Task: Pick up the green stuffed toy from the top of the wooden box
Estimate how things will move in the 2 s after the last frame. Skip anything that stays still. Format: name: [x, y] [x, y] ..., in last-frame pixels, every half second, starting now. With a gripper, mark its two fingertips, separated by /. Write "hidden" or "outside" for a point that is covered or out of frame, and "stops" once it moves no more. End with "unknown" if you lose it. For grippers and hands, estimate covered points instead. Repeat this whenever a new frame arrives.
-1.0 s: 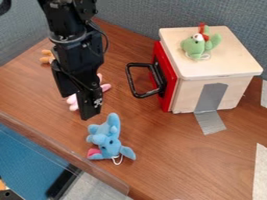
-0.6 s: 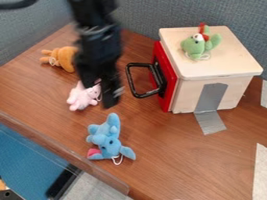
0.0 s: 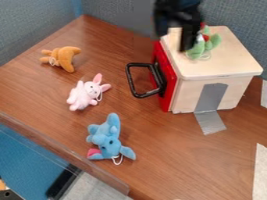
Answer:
green stuffed toy: [200, 43] [200, 43] [198, 43] [140, 26] [57, 50]
black robot gripper: [161, 35]/[185, 51] [189, 32]/[212, 45] [187, 47]/[204, 58] [132, 30]/[150, 40] [48, 55]/[67, 65]

